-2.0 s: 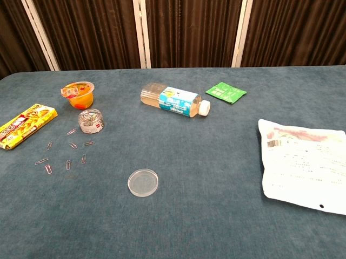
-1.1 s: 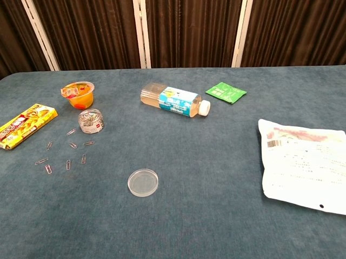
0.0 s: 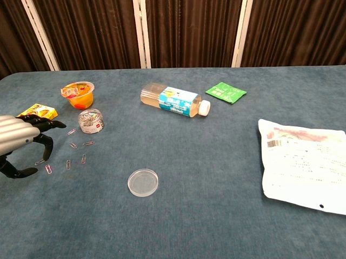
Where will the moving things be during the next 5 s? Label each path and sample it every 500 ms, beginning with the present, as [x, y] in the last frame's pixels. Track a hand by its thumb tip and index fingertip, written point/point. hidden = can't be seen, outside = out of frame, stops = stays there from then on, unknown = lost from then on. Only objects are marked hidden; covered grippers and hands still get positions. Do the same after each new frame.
pink paper clip: [49, 169] [49, 169] [49, 169] [48, 170] [48, 168] [50, 148] [58, 120] [75, 110] [86, 114] stops
five-fingered robot hand: [37, 170]/[45, 159] [41, 173]/[50, 163] [47, 173]/[53, 165] [48, 172]/[50, 168] [49, 171]/[51, 166] [52, 151]/[53, 146] [60, 124]/[61, 119] [76, 113]/[77, 109] [82, 118]/[86, 107] [84, 117]/[88, 105] [71, 127]/[77, 114]

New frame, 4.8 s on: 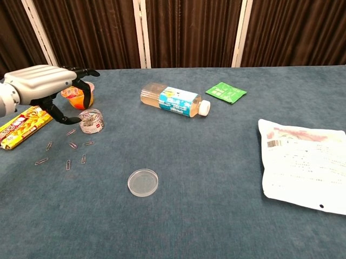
five-fingered robot hand: [81, 119]/[86, 107] [58, 138]/[64, 125] [55, 143]/[60, 134] [56, 145]/[63, 135] [63, 146]/[71, 135] [67, 148]/[75, 137] [68, 149]/[75, 139] [69, 150]/[76, 140] [70, 149]/[74, 143] [69, 148]/[71, 144] [67, 148]/[69, 144]

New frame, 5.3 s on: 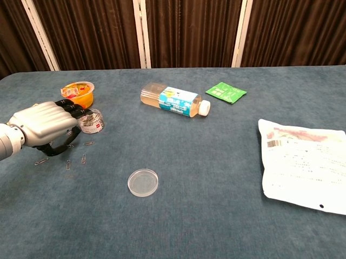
pink paper clip: [69, 146] [69, 145] [67, 128] [73, 110] [86, 112] [89, 116] stops
five-fingered robot hand: [66, 147]/[67, 144] [65, 146]/[66, 143] [63, 130]/[63, 126] [70, 112]/[69, 108] [82, 113]/[83, 108] [79, 117]/[84, 109] [67, 125]/[73, 115] [56, 141]/[63, 130] [57, 157]/[66, 146] [66, 167]/[76, 156] [67, 168]/[76, 159]

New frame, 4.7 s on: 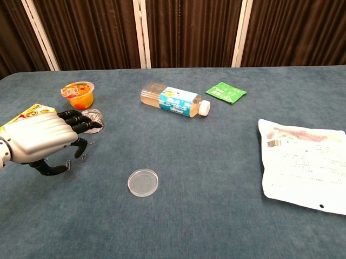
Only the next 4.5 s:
pink paper clip: [68, 165] [68, 164] [67, 164] [64, 165] [63, 163] [63, 147] [65, 120] [76, 113] [88, 116] [89, 116]
five-fingered robot hand: [67, 168]/[77, 157] [67, 168]/[76, 160] [67, 168]/[74, 163] [66, 169]/[69, 165] [65, 167]/[67, 163] [66, 150]/[67, 146] [68, 122]/[68, 118] [77, 115]/[78, 110] [83, 115]/[86, 107] [77, 106]/[88, 87]

